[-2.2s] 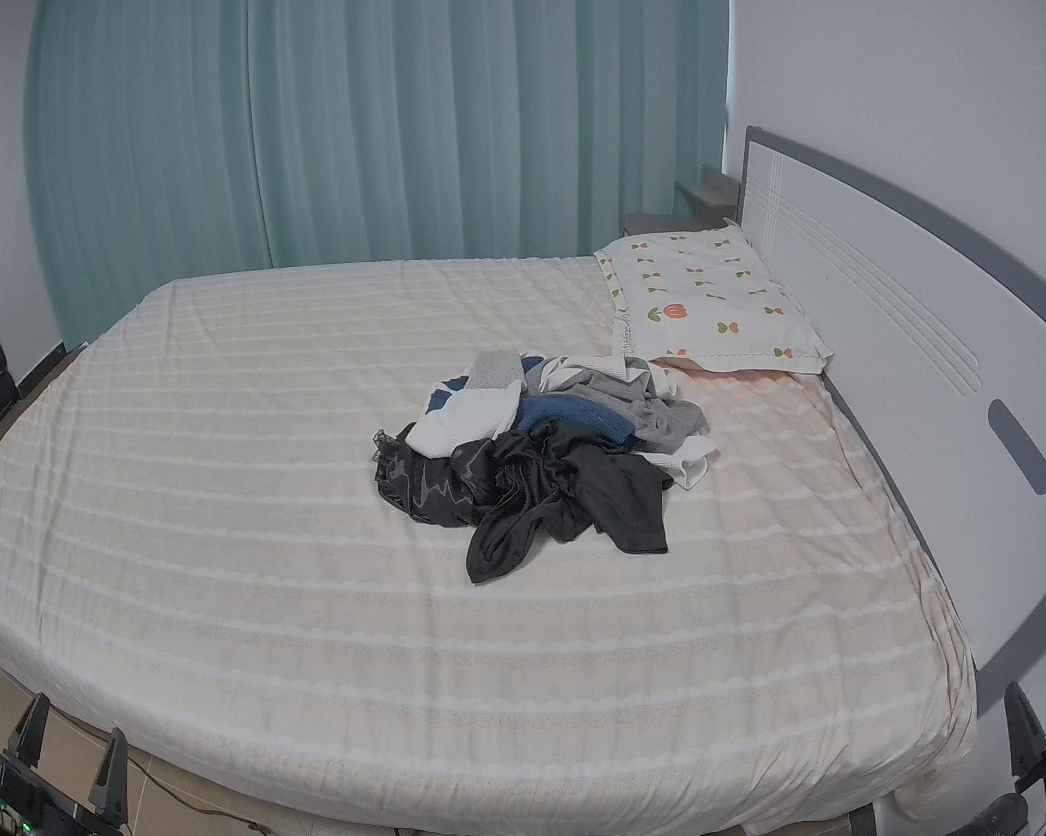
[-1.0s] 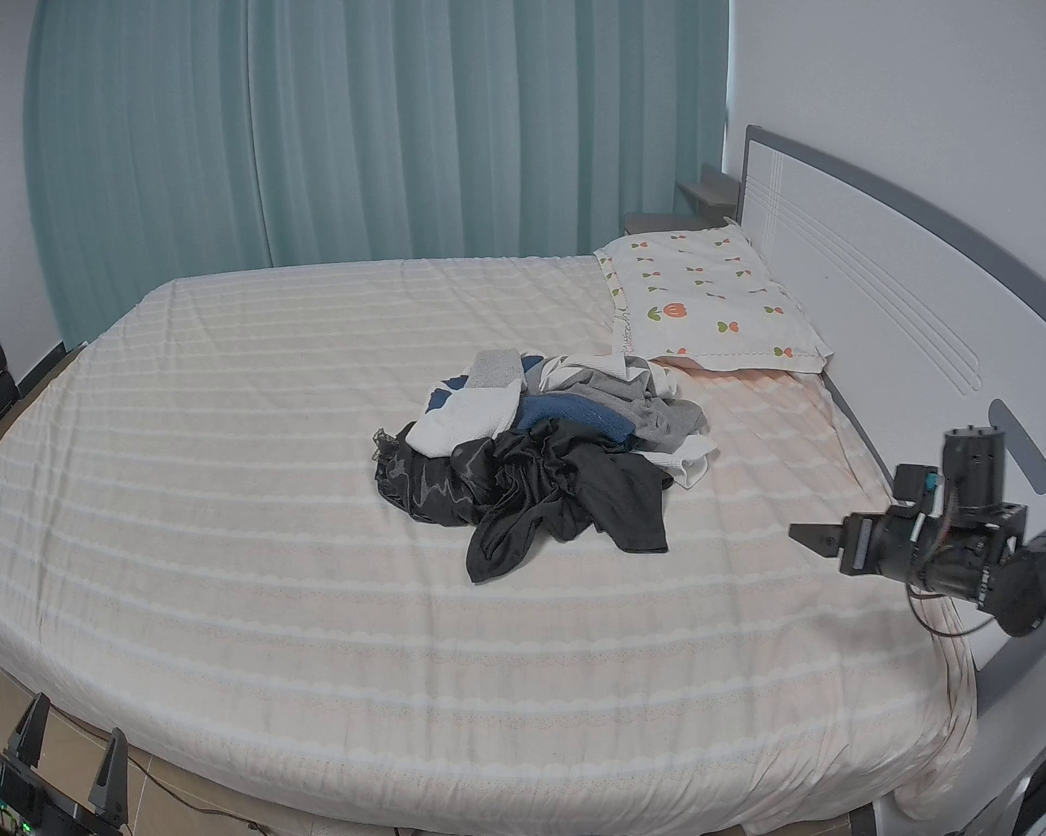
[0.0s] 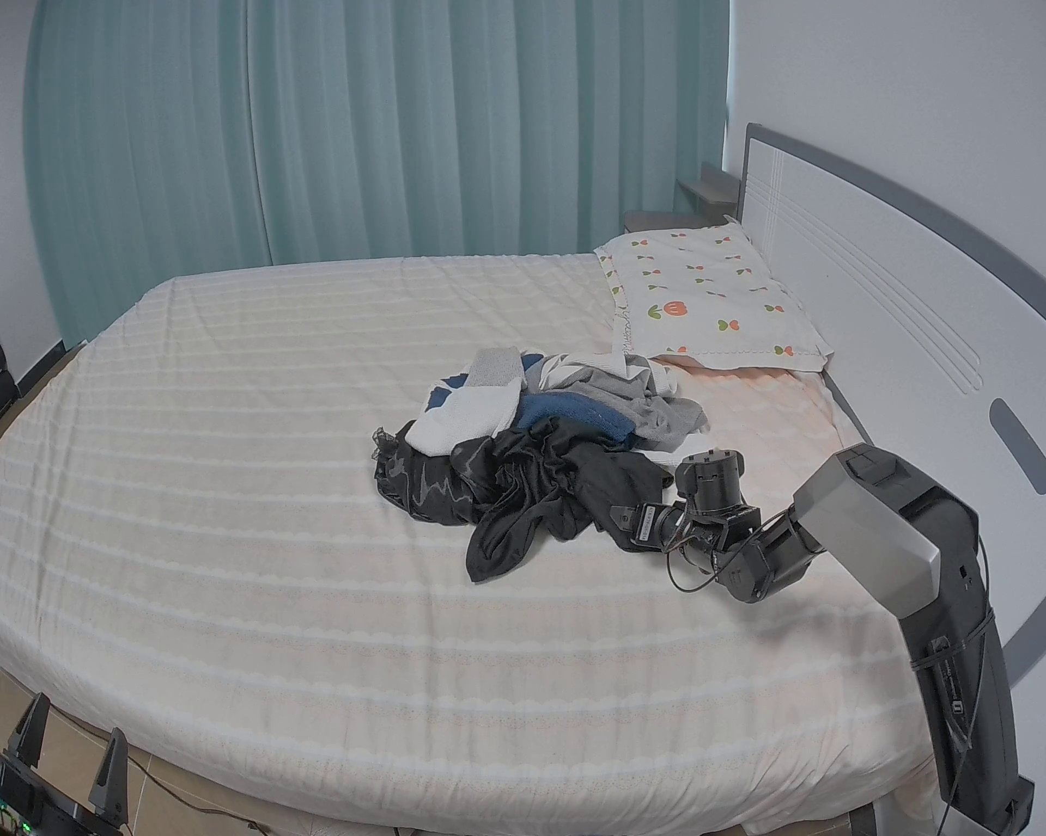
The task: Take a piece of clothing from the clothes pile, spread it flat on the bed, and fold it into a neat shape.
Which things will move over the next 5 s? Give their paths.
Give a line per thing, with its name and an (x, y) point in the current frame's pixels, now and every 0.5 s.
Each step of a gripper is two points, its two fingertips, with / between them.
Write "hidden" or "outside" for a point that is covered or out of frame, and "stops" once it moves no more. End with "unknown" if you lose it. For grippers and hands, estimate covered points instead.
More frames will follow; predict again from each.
black T-shirt: (565, 491) (565, 490) (567, 489) (575, 494) (585, 498) (590, 500) stops
robot's left gripper: (46, 696)/(118, 731) (46, 696)/(118, 731) (46, 696)/(118, 731) (46, 695)/(120, 732) (7, 624)/(69, 660) (132, 569)/(205, 587) (304, 550)/(384, 538) (463, 555)/(532, 532) (489, 569)/(553, 542) (472, 542)/(539, 513) (468, 559)/(535, 539)
robot's right gripper: (618, 503)/(679, 514) (612, 519)/(634, 522) (642, 532)/(646, 532) (680, 549)/(684, 550) (705, 552)/(709, 553) (717, 557)/(721, 558) (725, 557)/(729, 558) (732, 550)/(736, 551) stops

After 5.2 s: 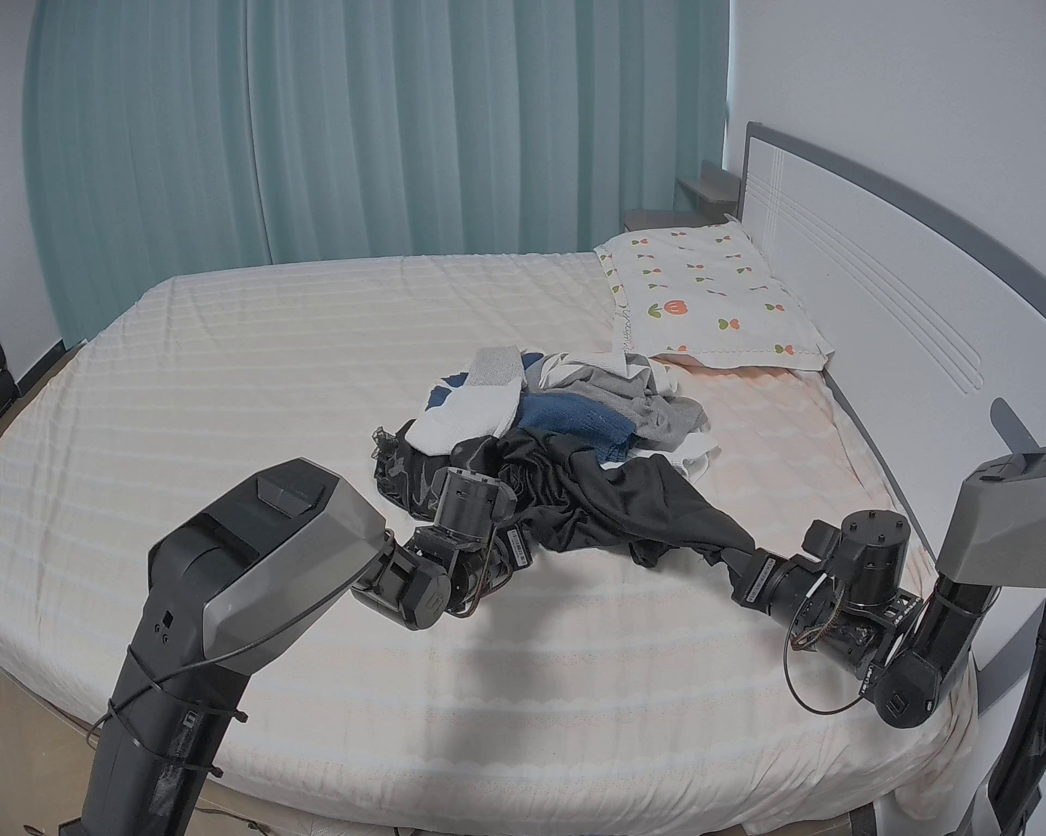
black T-shirt: (598, 501) (601, 500) (601, 500) (575, 535) (560, 546) (551, 543) (537, 538) (533, 539) (544, 543) (556, 546) (564, 547)
robot's left gripper: (476, 552)/(526, 536) (484, 543)/(487, 541) (445, 459)/(449, 456) (393, 510)/(396, 506) (387, 538)/(389, 535) (370, 524)/(372, 520) (353, 507)/(356, 503) (337, 488)/(339, 483) (326, 480)/(328, 475) (322, 476)/(324, 472) (316, 471)/(318, 467)
robot's right gripper: (729, 546)/(733, 547) (729, 531)/(733, 533) (750, 404)/(753, 407) (748, 450)/(751, 452) (741, 483)/(745, 485) (742, 481)/(745, 483) (718, 468)/(722, 470) (715, 445)/(718, 447) (703, 425)/(707, 427) (700, 422)/(704, 424) (698, 417)/(702, 419)

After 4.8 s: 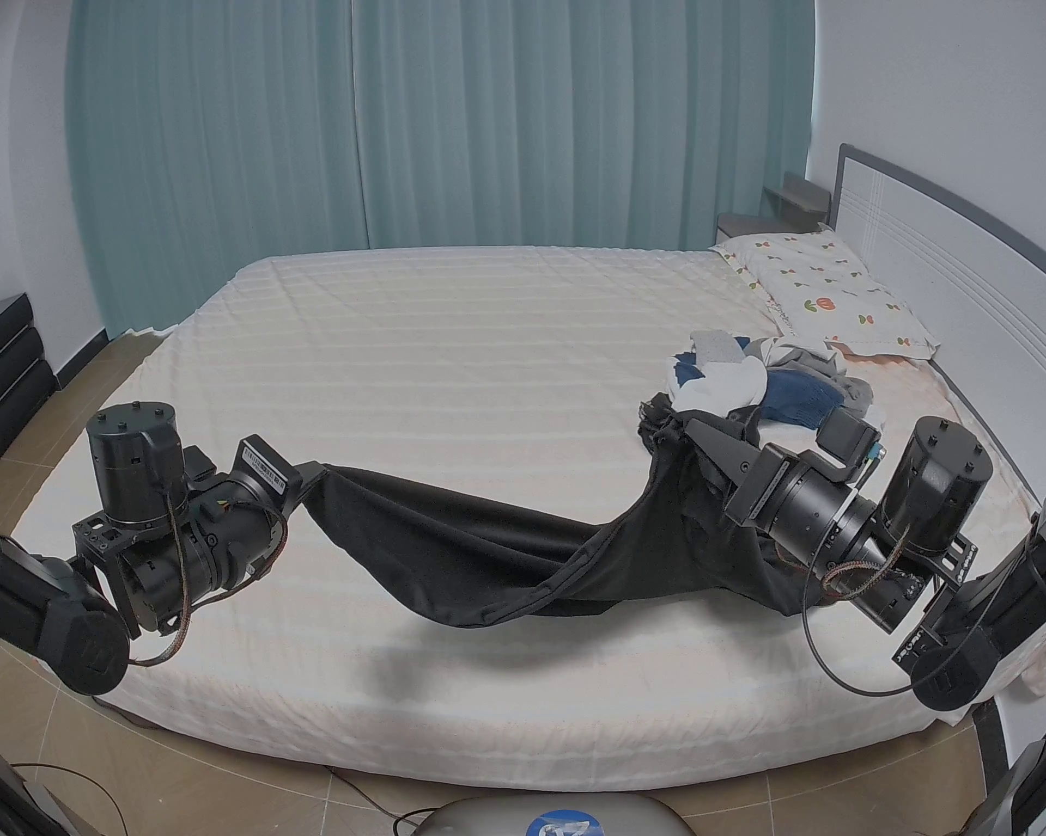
black T-shirt: (564, 547) (564, 547) (580, 571) (579, 599) (657, 505) (631, 477) (623, 462) (616, 488) (609, 514) (611, 541) (614, 569)
robot's left gripper: (320, 473)/(322, 469) (314, 473)/(316, 468) (350, 522)/(353, 518) (342, 560)/(345, 556) (283, 393)/(286, 387) (305, 284)/(308, 278) (341, 335)/(344, 331) (372, 373)/(375, 369) (381, 392)/(383, 388) (390, 393)/(392, 390) (403, 409)/(405, 405)
robot's right gripper: (698, 419)/(702, 421) (701, 418)/(704, 420) (747, 471)/(750, 472) (823, 487)/(825, 488) (976, 199)/(975, 204) (879, 125)/(882, 130) (801, 154)/(804, 158) (764, 219)/(767, 222) (760, 261)/(764, 264) (759, 280)/(763, 282) (750, 323)/(754, 325)

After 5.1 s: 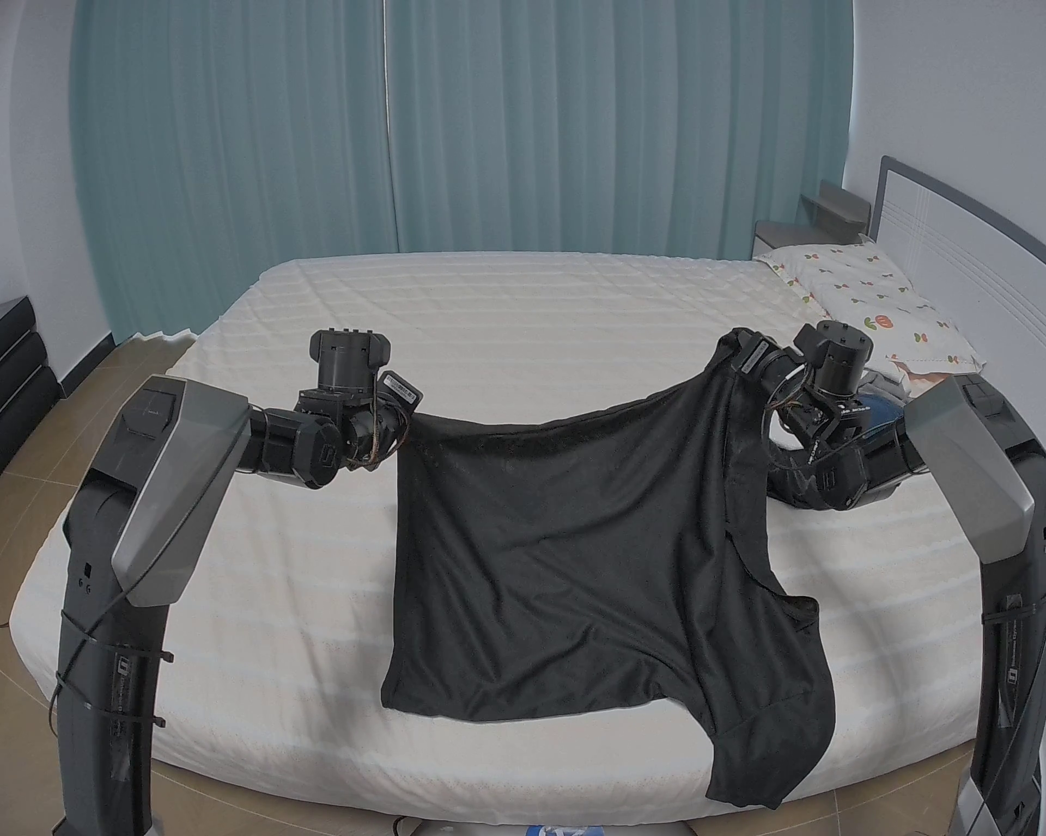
black T-shirt: (615, 575) (615, 598) (615, 603) (615, 603) (615, 603) (615, 603) (615, 603) (611, 607) (601, 619) (586, 630) (578, 632)
robot's left gripper: (404, 415)/(407, 410) (382, 470)/(421, 415) (378, 511)/(420, 454) (368, 584)/(414, 526) (378, 644)/(435, 595) (380, 661)/(441, 617) (380, 673)/(448, 640) (405, 669)/(412, 666) (344, 685)/(349, 683) (309, 701)/(314, 701) (298, 702)/(303, 701)
robot's right gripper: (746, 332)/(750, 335) (713, 398)/(764, 420) (741, 448)/(792, 466) (776, 510)/(823, 531) (782, 561)/(828, 579) (785, 580)/(830, 597) (786, 589)/(831, 605) (787, 595)/(832, 612) (784, 611)/(828, 626) (777, 647)/(824, 653) (780, 659)/(817, 662)

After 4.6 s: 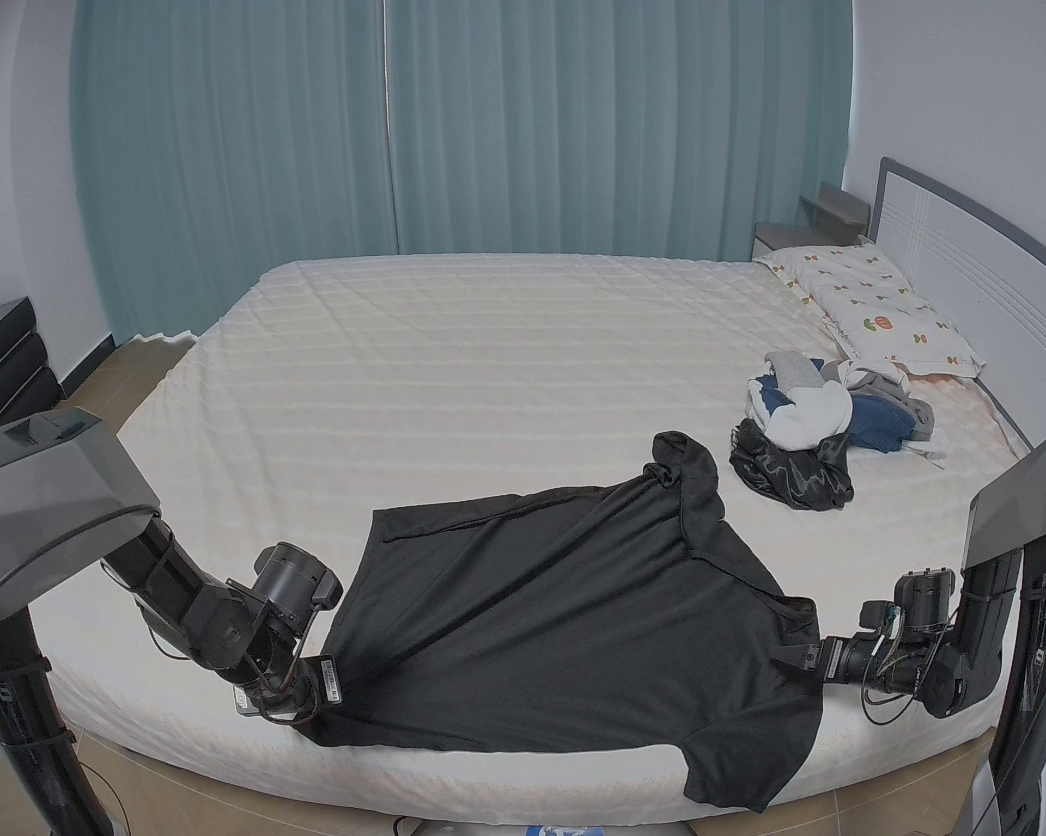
black T-shirt: (582, 632) (577, 632) (577, 635) (575, 637) (573, 644) (572, 653) (572, 651) (587, 645) (590, 643) (587, 625) (587, 619)
robot's left gripper: (306, 701)/(311, 701) (298, 702)/(302, 701) (298, 707)/(303, 707) (271, 696)/(351, 685) (299, 661)/(371, 626) (306, 662)/(375, 624) (306, 665)/(376, 628) (306, 664)/(375, 627) (307, 665)/(376, 629) (309, 668)/(378, 631) (320, 651)/(383, 603)
robot's right gripper: (779, 646)/(825, 652) (791, 666)/(810, 666) (823, 706)/(825, 705) (813, 649)/(863, 646) (742, 559)/(802, 565) (677, 558)/(740, 561) (721, 544)/(724, 544) (785, 513)/(788, 514) (769, 500)/(818, 523) (795, 511)/(835, 548) (803, 520)/(839, 560)

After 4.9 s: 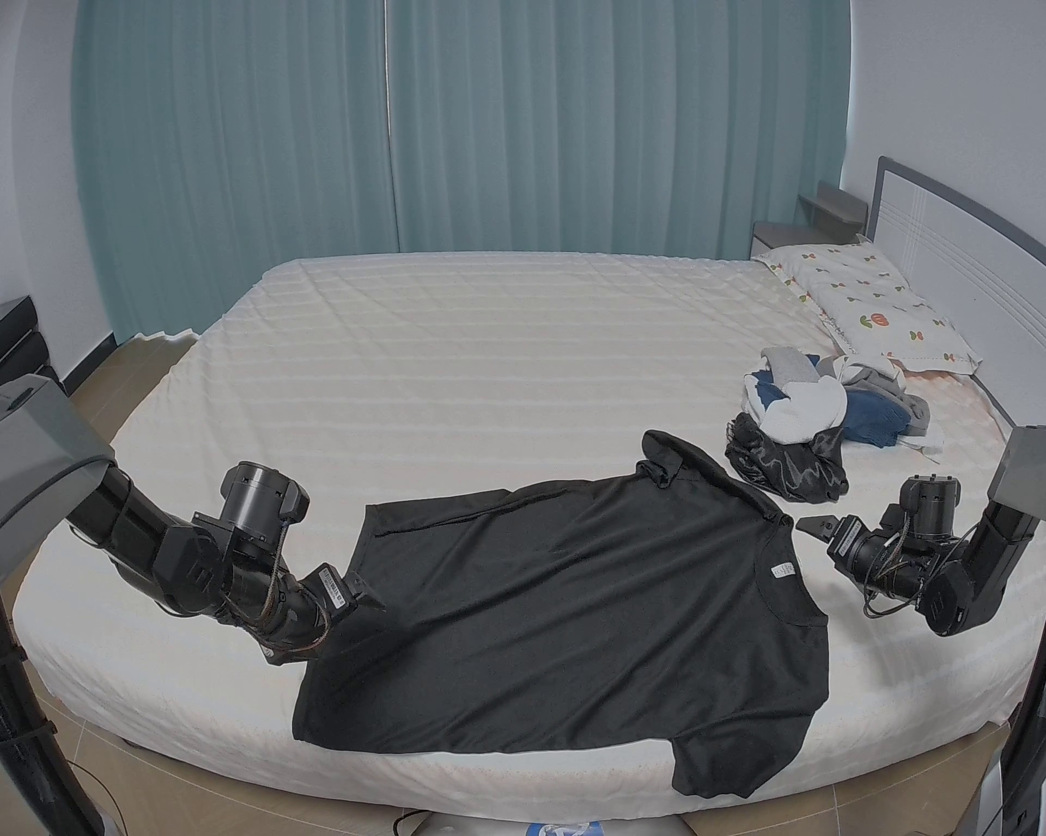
black T-shirt: (585, 619) (597, 619) (633, 620) (632, 629) (631, 638) (631, 638) (631, 637) (619, 627) stops
robot's left gripper: (318, 652)/(382, 606) (319, 649)/(380, 600) (330, 636)/(388, 584) (369, 578)/(419, 519) (411, 541)/(458, 488) (428, 549)/(474, 499) (437, 506)/(439, 503) (404, 469)/(406, 466) (388, 475)/(391, 472) (376, 478)/(385, 467) (353, 521)/(393, 469)
robot's right gripper: (803, 519)/(839, 559) (802, 525)/(838, 566) (801, 524)/(838, 564) (800, 525)/(837, 565) (793, 532)/(831, 571) (790, 535)/(828, 573) (791, 533)/(829, 572) (792, 525)/(829, 563) (797, 513)/(833, 551) (798, 512)/(834, 550) (778, 495)/(816, 533)

